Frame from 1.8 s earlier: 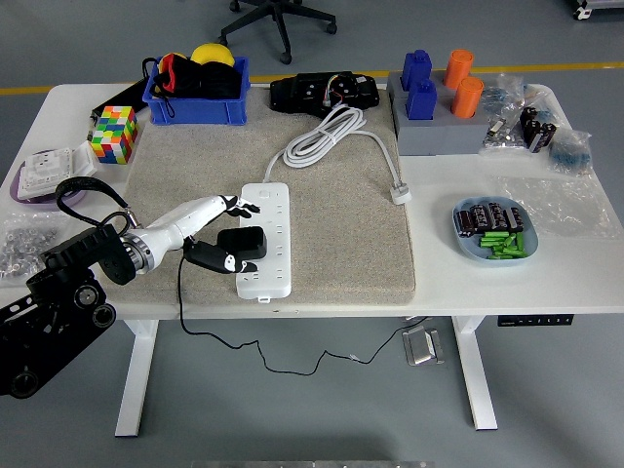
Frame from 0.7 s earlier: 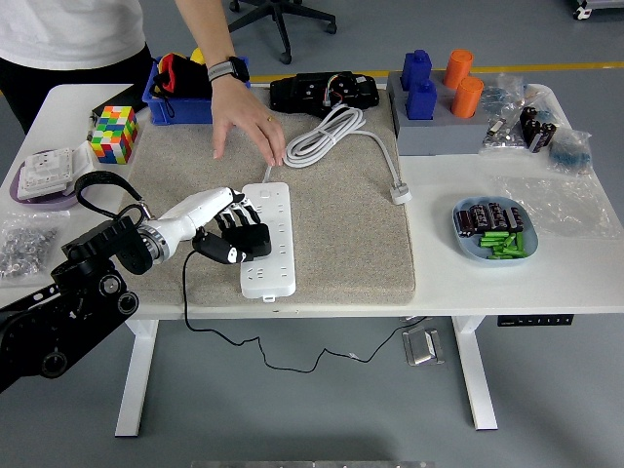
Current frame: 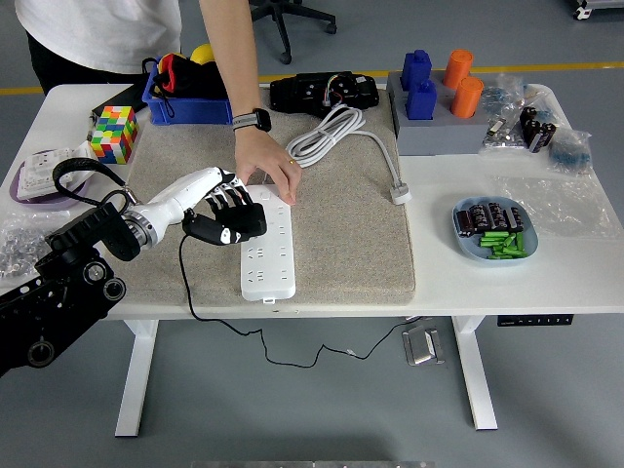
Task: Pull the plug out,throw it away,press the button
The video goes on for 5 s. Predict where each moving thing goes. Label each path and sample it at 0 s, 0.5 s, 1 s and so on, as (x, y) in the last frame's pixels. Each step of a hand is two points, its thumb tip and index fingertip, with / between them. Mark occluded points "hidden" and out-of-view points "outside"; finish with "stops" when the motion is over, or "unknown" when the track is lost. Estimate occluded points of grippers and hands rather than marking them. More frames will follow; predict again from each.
black power adapter plug: (241, 221) (202, 209) (201, 214) (193, 235) stops
white and black robot hand: (247, 237)/(251, 203) (210, 222)/(208, 190) (209, 228)/(210, 187) (214, 225)/(218, 181) (230, 205)/(241, 180) (243, 186)/(259, 179) (247, 178)/(262, 178) (255, 190)/(270, 186) (255, 198)/(269, 196) (253, 198)/(268, 197) (262, 179)/(278, 174)
human hand with watch and ring (right in image): (239, 186)/(287, 202) (259, 181)/(294, 195) stops

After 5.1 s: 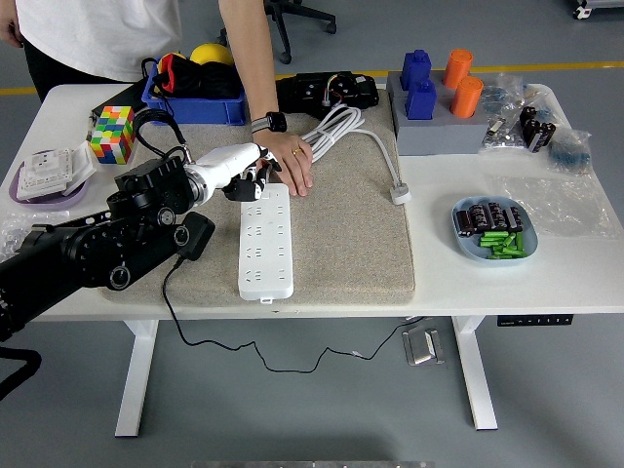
white and black robot hand: (263, 175)/(280, 170) (221, 163)/(242, 153) (191, 179)/(178, 135) (180, 175)/(163, 132) (174, 172)/(153, 130) (175, 175)/(156, 131) (177, 174)/(159, 129) (174, 169)/(156, 124) (173, 165)/(156, 120) (172, 162)/(154, 118) (168, 160)/(152, 115)
human hand with watch and ring (right in image): (260, 181)/(295, 194) (253, 167)/(304, 174) outside outside outside outside outside outside outside outside outside
bare human hand (left in image): (19, 40)/(19, 46) (15, 32)/(13, 41) (9, 39)/(2, 49) outside outside outside outside outside outside outside outside

